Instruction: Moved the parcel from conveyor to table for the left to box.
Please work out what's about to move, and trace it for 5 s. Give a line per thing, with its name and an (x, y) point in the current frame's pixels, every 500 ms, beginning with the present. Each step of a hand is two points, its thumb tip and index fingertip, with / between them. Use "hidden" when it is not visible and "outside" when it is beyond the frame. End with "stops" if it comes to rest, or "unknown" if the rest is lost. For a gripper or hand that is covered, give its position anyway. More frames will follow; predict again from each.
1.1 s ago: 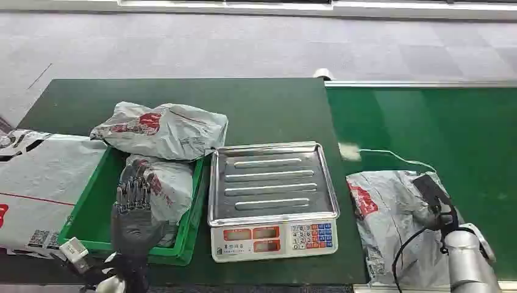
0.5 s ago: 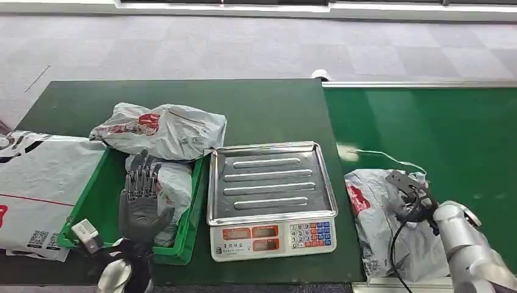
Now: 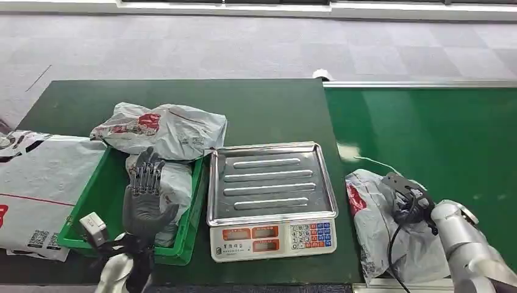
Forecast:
grey plastic parcel with red print: (397, 228) (397, 228) (386, 180) (400, 116) (313, 101) (258, 117) (238, 158) (220, 192) (210, 194) (212, 185) (215, 185)
left robot hand: (175, 206)/(162, 162) (173, 204)/(159, 163) (167, 213)/(153, 166) (167, 214)/(153, 163) (174, 201)/(158, 151) (177, 189)/(162, 140) (162, 185)/(140, 138) (143, 180)/(112, 135) (123, 173)/(79, 130) (176, 179)/(124, 124) (209, 187)/(173, 128)
right robot hand: (393, 210)/(394, 189) (388, 202)/(395, 187) (400, 149)/(418, 144) (451, 104)/(462, 95) (363, 75)/(380, 53) (309, 70)/(322, 52) (273, 113)/(285, 98) (243, 153)/(253, 138) (237, 169)/(239, 147) (241, 154)/(232, 122) (240, 154)/(231, 122)

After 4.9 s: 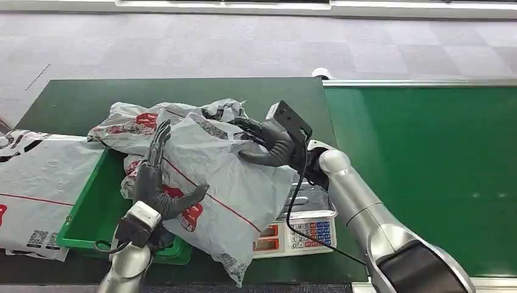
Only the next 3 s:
grey plastic parcel with red print: (214, 185) (221, 186) (226, 188) (226, 188) (225, 170) (153, 134) (117, 155)
left robot hand: (206, 186)/(168, 127) (222, 193)/(194, 131) (235, 197)/(233, 152) (229, 190)/(224, 168) (206, 164)/(192, 151) (123, 147)/(90, 139) (103, 136)/(50, 119)
right robot hand: (240, 154)/(230, 121) (241, 156)/(234, 122) (250, 159)/(242, 121) (279, 140)/(284, 110) (307, 137)/(312, 104) (328, 157)/(333, 134) (323, 190)/(327, 175)

